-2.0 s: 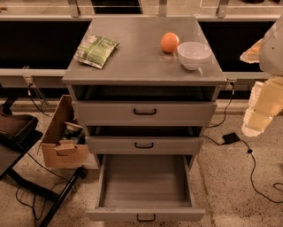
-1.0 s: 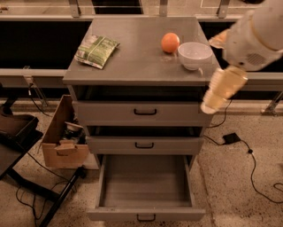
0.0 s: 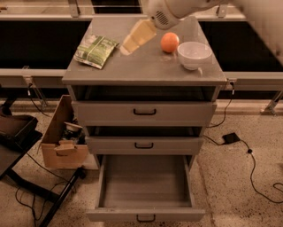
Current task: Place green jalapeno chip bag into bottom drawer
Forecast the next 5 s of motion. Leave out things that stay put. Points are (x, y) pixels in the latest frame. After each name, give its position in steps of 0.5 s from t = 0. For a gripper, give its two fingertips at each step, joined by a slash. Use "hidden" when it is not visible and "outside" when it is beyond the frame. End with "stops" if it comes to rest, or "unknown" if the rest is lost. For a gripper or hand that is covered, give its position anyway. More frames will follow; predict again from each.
green jalapeno chip bag: (96, 51) (96, 51) (96, 51) (95, 52) (92, 52) (89, 53) (88, 51) (88, 50) (90, 48) (88, 35) hidden
robot gripper: (125, 52)/(142, 3) (122, 50)/(142, 3) (111, 47)/(132, 11) (99, 48)/(121, 21) (91, 52)/(108, 30) (83, 57)/(96, 38) (80, 57)/(91, 40) (83, 53)/(89, 44) (86, 47)/(88, 45) (85, 26)/(87, 27) outside

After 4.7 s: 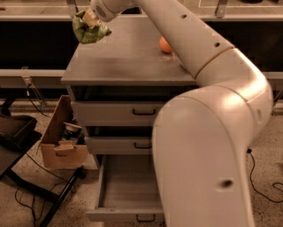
green jalapeno chip bag: (90, 28) hidden hidden (93, 42) (98, 59) (104, 86) (112, 122) (120, 155) (125, 165) (130, 169) (138, 172)
robot gripper: (86, 18)/(88, 19) outside outside (97, 22)/(97, 28) (101, 43)/(102, 49) (109, 73)/(109, 78) (118, 112)/(118, 116) (126, 147)/(126, 151) (130, 156)/(130, 160) (135, 160)/(135, 164) (144, 164)/(143, 168)

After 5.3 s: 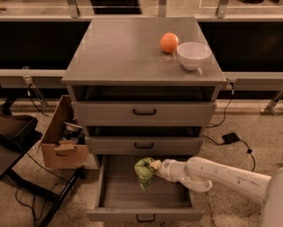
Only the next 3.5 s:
green jalapeno chip bag: (145, 172) (148, 175) (149, 175) (147, 178) (141, 187) stops
robot gripper: (151, 164)/(149, 169) (154, 167)/(153, 173) (156, 168)/(154, 173) (152, 165)/(156, 178) (147, 159)/(162, 185) (146, 158)/(165, 185) (145, 160)/(172, 184) (152, 165)/(186, 192)

